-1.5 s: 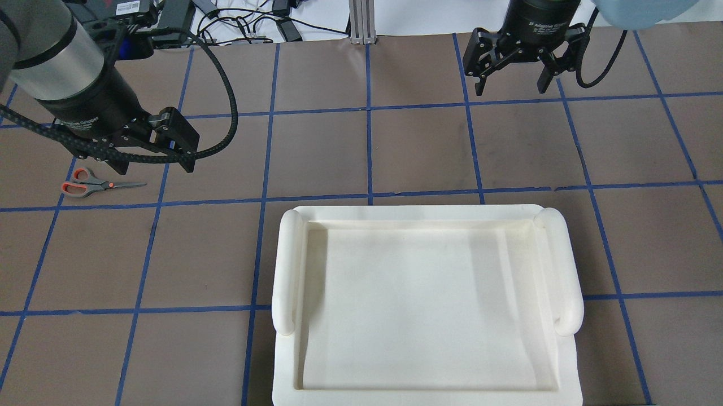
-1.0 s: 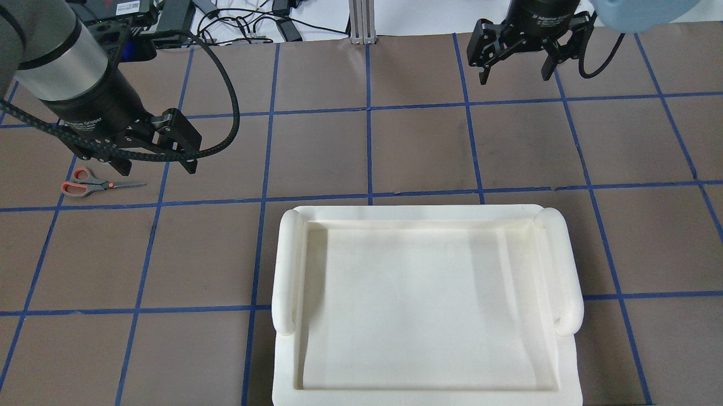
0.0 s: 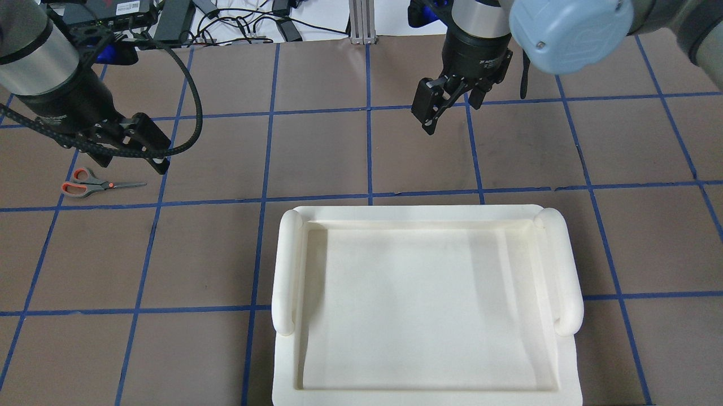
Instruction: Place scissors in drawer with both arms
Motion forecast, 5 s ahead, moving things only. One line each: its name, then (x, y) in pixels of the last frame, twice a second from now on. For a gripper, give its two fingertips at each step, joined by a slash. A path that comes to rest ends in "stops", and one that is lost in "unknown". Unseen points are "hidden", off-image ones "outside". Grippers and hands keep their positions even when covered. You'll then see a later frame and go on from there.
robot's left gripper: (107, 162)/(157, 170) (94, 153)/(130, 171) (88, 151)/(107, 177) (82, 153)/(90, 183) (80, 161)/(83, 193) (94, 163)/(93, 194) (107, 166)/(104, 198) (108, 169)/(103, 200) (104, 171)/(99, 201) (105, 172)/(100, 201) (105, 180)/(103, 193)
robot's right gripper: (431, 137)/(471, 111) (436, 159)/(464, 126) (448, 178)/(463, 140) (435, 167)/(445, 127) (433, 185)/(437, 145) (423, 196)/(420, 157) (411, 206)/(406, 169) (406, 217)/(402, 181) (406, 219)/(402, 185) stops

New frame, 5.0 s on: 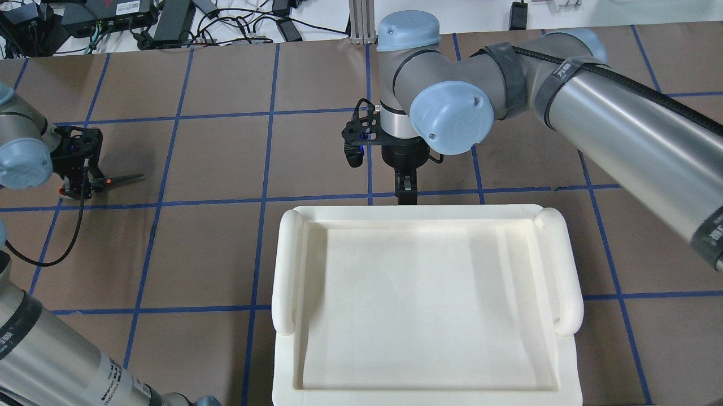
orange-handled scissors: (97, 182) (99, 173) (100, 165) stops
wooden drawer with white handle: hidden hidden hidden hidden hidden hidden hidden (407, 265) (406, 261) (405, 254) (405, 242)
robot's left gripper: (105, 180)/(102, 193) (103, 170)/(100, 183) (110, 157)/(107, 171) stops
robot's right gripper: (406, 224)/(404, 190) (406, 228)/(404, 193) (407, 231)/(405, 197) (407, 231)/(405, 197) (407, 230)/(405, 197) (406, 224)/(403, 190) (404, 218)/(401, 183) (404, 208)/(401, 172) (403, 206)/(400, 171) (403, 194)/(401, 159) (402, 184)/(400, 151)

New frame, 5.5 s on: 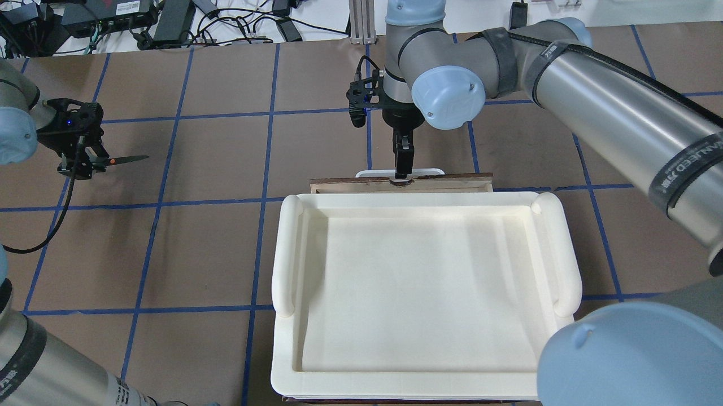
orange-handled scissors: (101, 161) (103, 159) (106, 157) (107, 155) (107, 151) (114, 146) (135, 135) (165, 126) (202, 126) (242, 137) (318, 166)
wooden drawer with white handle: (404, 232) (404, 222) (404, 213) (403, 207) (403, 204) stops
robot's left gripper: (109, 160)/(106, 173) (114, 157)/(110, 170) (117, 154)/(113, 167) (116, 152)/(112, 166) (116, 149)/(112, 162) (128, 139)/(124, 152) (147, 126)/(143, 141) (178, 122)/(175, 137) (219, 123)/(216, 139) (274, 136)/(272, 152) (334, 162)/(332, 179)
robot's right gripper: (401, 174)/(399, 141) (403, 164)/(400, 131) (405, 155)/(402, 122) (401, 151)/(399, 118) (400, 150)/(398, 117) (399, 146)/(397, 114) (402, 142)/(401, 108) (404, 129)/(405, 93) (428, 129)/(436, 86) (451, 132)/(480, 92) (500, 108)/(549, 75)

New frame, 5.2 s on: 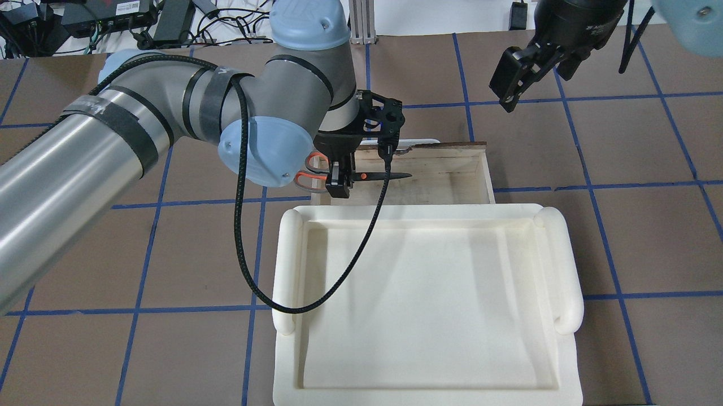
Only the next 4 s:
orange-handled scissors: (346, 176) (363, 184) (370, 190) (372, 194) stops
robot's left gripper: (348, 170)/(346, 187) (367, 181)/(364, 199) (371, 185)/(369, 204) (365, 162)/(370, 203) (302, 119)/(331, 151) (209, 93)/(255, 106) (159, 107)/(210, 107) (151, 125)/(205, 123) (155, 140)/(209, 134)
robot's right gripper: (506, 106)/(559, 77) (508, 108)/(567, 86) (508, 108)/(570, 90) (509, 106)/(572, 89) stops

